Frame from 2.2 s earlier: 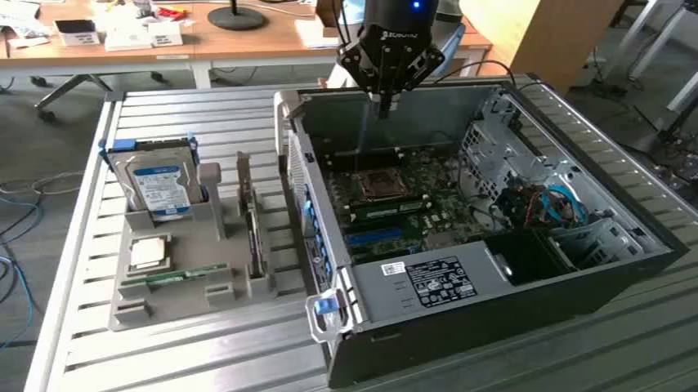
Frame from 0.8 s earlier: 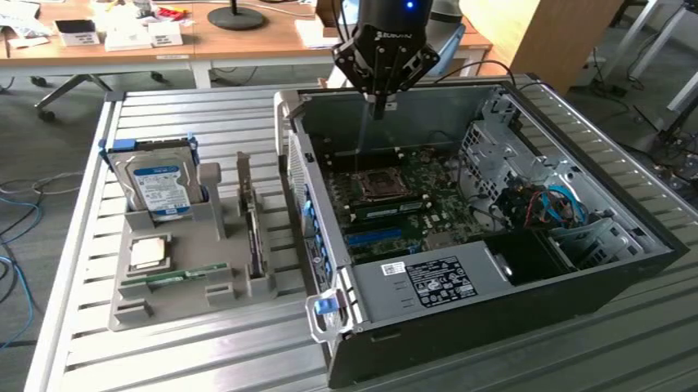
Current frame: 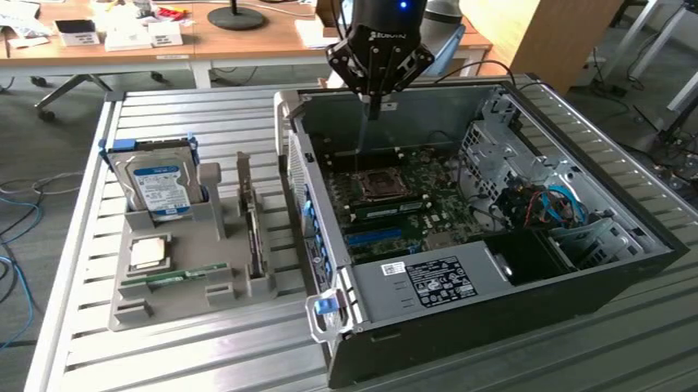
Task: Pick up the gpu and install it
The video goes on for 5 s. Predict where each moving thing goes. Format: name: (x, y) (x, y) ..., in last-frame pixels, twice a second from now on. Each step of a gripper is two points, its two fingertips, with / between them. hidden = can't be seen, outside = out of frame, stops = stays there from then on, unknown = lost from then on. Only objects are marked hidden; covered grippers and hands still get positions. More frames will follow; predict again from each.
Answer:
gripper: (370, 117)/(370, 117) (367, 117)/(367, 117) (364, 117)/(363, 117) (360, 118)/(360, 118) (357, 118)/(356, 118) (354, 118)/(353, 118) (350, 119)/(350, 119) (346, 119)/(346, 119) (342, 119)/(342, 119) (338, 120)/(337, 120) (334, 120)/(333, 120)

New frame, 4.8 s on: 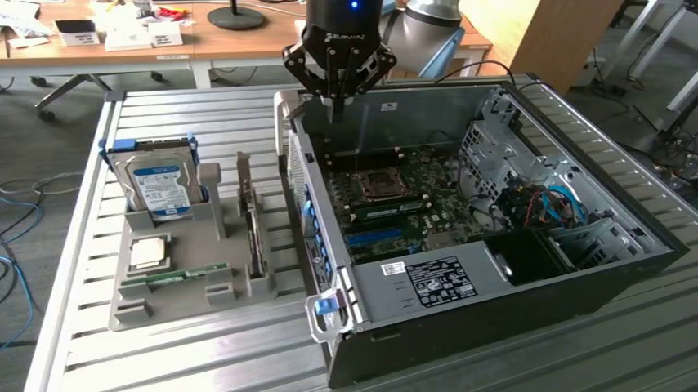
gripper: (335, 120)/(335, 120) (331, 121)/(331, 121) (328, 121)/(327, 121) (324, 121)/(323, 121) (320, 122)/(319, 122) (314, 122)/(314, 122) (307, 123)/(307, 123) (301, 123)/(301, 123) (295, 124)/(294, 124) (289, 125)/(288, 125) (283, 125)/(283, 125)

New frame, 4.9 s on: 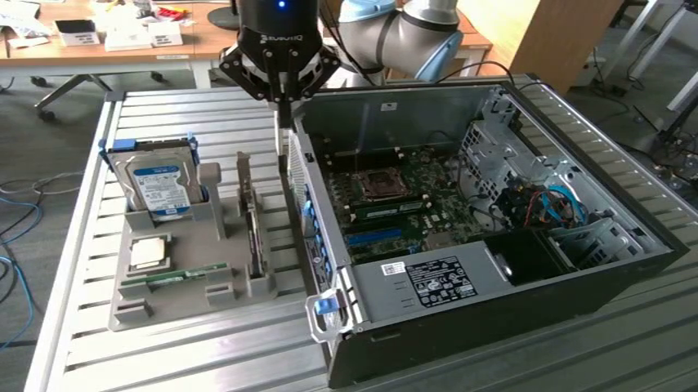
gripper: (284, 125)/(284, 125) (280, 126)/(279, 126) (274, 126)/(274, 126) (269, 127)/(269, 127) (264, 127)/(263, 127) (258, 128)/(258, 128) (252, 128)/(252, 128) (248, 129)/(248, 129) (248, 129)/(247, 129) (245, 129)/(244, 129) (239, 130)/(239, 130)

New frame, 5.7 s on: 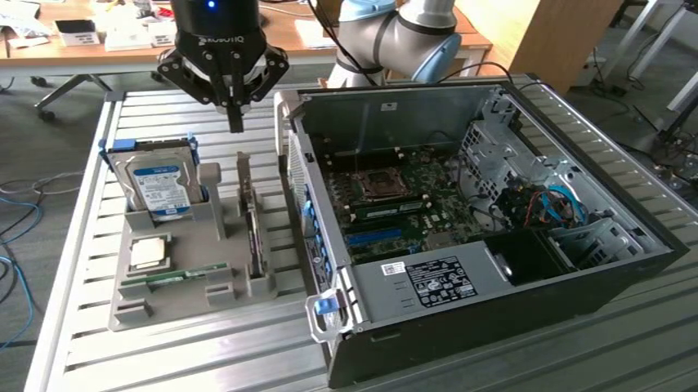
gripper: (237, 130)/(236, 130) (237, 130)/(236, 130) (237, 130)/(236, 130) (237, 133)/(237, 133) (237, 136)/(237, 136) (238, 137)/(237, 137) (238, 137)/(237, 137) (238, 139)/(237, 139) (238, 140)/(238, 141) (239, 143)/(238, 143) (239, 146)/(239, 146)

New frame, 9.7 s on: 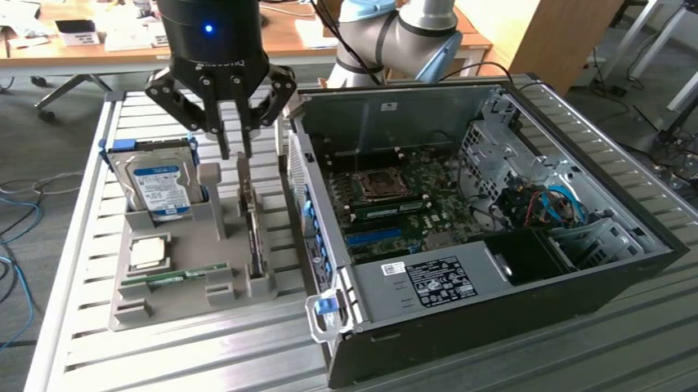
gripper: (243, 155)/(232, 156) (252, 154)/(222, 156) (252, 154)/(222, 156) (252, 154)/(222, 156) (252, 155)/(222, 157) (252, 157)/(223, 159) (252, 157)/(223, 159) (252, 157)/(223, 159) (253, 161)/(223, 164) (253, 167)/(225, 169) (254, 169)/(225, 172)

